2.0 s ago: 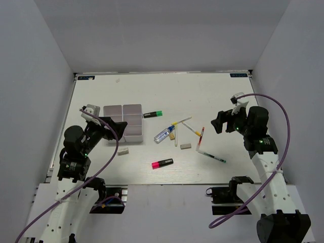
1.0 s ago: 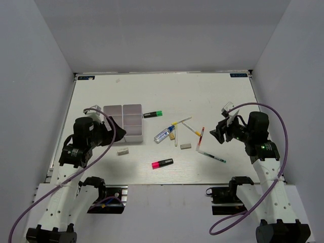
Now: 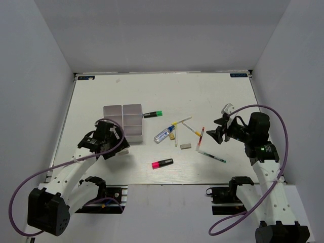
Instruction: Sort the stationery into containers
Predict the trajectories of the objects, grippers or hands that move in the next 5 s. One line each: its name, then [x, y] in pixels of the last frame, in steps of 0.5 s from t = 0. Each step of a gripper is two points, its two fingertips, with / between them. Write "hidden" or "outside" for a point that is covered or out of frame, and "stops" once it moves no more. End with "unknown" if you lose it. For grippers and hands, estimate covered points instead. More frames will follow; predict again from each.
robot's left gripper: [115, 154]/[128, 146] [118, 154]/[132, 149] [113, 156]/[128, 151] [113, 155]/[128, 151] [114, 151]/[127, 148] [116, 150]/[126, 147] [124, 142]/[135, 140] [122, 111]/[134, 109] [107, 105]/[119, 103] [105, 106]/[116, 104] [106, 110]/[117, 108]

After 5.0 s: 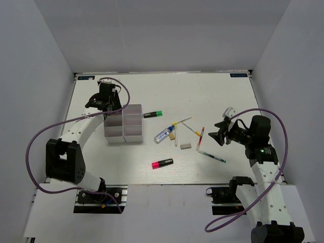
robot's left gripper: [106, 110]/[117, 108] [104, 107]/[119, 103] [121, 121]/[133, 122] [114, 119]/[128, 123] [113, 119]/[127, 124] [111, 119]/[125, 123] [103, 119]/[119, 123] [102, 120]/[119, 124] [104, 120]/[120, 124] [124, 121]/[125, 122] [147, 125]/[150, 125]
robot's right gripper: [208, 133]/[214, 125] [208, 133]/[214, 125] [200, 138]/[202, 127] [188, 154]/[186, 141] [182, 145]/[182, 144] [167, 128]/[167, 126] [136, 110]/[136, 107] [128, 110]/[128, 108] [128, 113]/[128, 105] [142, 103]/[142, 103] [189, 119]/[192, 117]

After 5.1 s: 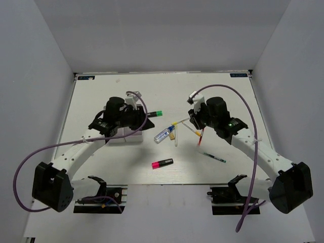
robot's left gripper: [150, 125]/[154, 125] [166, 139]/[176, 139] [168, 136]/[174, 135] [167, 137]/[174, 136] [168, 137]/[174, 136] [173, 139]/[177, 139] [154, 115]/[158, 114] [133, 108]/[137, 106] [127, 109]/[131, 106] [125, 111]/[133, 106] [127, 108]/[144, 106]
robot's right gripper: [190, 120]/[193, 117] [200, 113]/[206, 111] [205, 108]/[211, 106] [206, 108]/[212, 105] [206, 109]/[212, 106] [207, 109]/[213, 106] [207, 109]/[213, 106] [207, 109]/[213, 106] [207, 109]/[213, 106] [207, 109]/[212, 107] [193, 131]/[197, 119]

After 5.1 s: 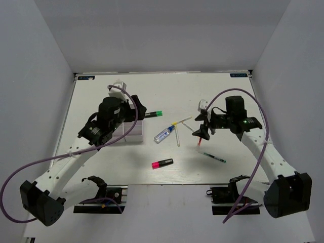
clear bottle with blue cap: [164, 134] [164, 134] [164, 134] [163, 132] [159, 123] hidden hidden hidden [140, 117] hidden hidden
robot's left gripper: [128, 109]/[145, 108] [109, 117]/[127, 118] [105, 117]/[123, 119] [104, 118]/[123, 120] [103, 118]/[121, 120] [96, 119]/[115, 121] [83, 126]/[100, 126] [80, 126]/[98, 126] [81, 126]/[98, 126] [81, 126]/[98, 126] [94, 123]/[107, 125]
robot's right gripper: [191, 133]/[194, 120] [177, 137]/[173, 124] [168, 136]/[162, 125] [167, 135]/[164, 130] [165, 129]/[163, 124] [155, 116]/[154, 110] [142, 115]/[141, 109] [138, 117]/[137, 111] [143, 119]/[141, 114] [145, 120]/[141, 110] [145, 115]/[145, 113]

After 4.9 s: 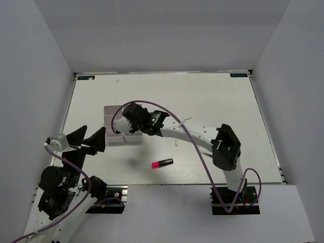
pink highlighter: [163, 164] [163, 164] [163, 164] [163, 164] [163, 164] [163, 165] [157, 143] hidden hidden hidden hidden
robot's left gripper: [87, 125]/[104, 126] [105, 123]/[119, 127] [140, 130]/[146, 135] [157, 149]/[165, 157] [164, 155]/[171, 165] [166, 158]/[168, 162] [160, 139]/[165, 142] [120, 113]/[125, 112] [105, 109]/[109, 106] [103, 110]/[107, 107] [101, 115]/[110, 107]
robot's right gripper: [143, 117]/[142, 112] [165, 149]/[162, 138] [170, 136]/[170, 135] [194, 108]/[196, 107] [198, 107]/[201, 105] [198, 108]/[201, 106] [195, 111]/[203, 105] stops

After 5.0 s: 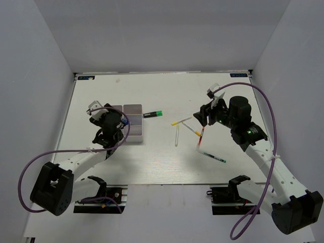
green highlighter: [153, 114] [153, 114] [153, 114] [153, 114] [153, 114] [153, 115] [165, 118] [155, 106] [139, 107] [126, 112] [122, 114]
robot's left gripper: [101, 115]/[110, 107] [115, 104]/[130, 97] [111, 118]/[128, 118] [104, 123]/[122, 123] [104, 123]/[121, 124] [103, 123]/[121, 123] [101, 123]/[119, 124] [88, 126]/[105, 125] [81, 128]/[98, 127] stops
robot's right gripper: [194, 114]/[202, 107] [181, 125]/[183, 113] [167, 118]/[165, 105] [159, 117]/[157, 106] [158, 116]/[156, 106] [160, 116]/[159, 113] [171, 120]/[171, 116] [160, 110]/[160, 106] [145, 112]/[144, 107] [134, 114]/[132, 111] [128, 115]/[126, 113]

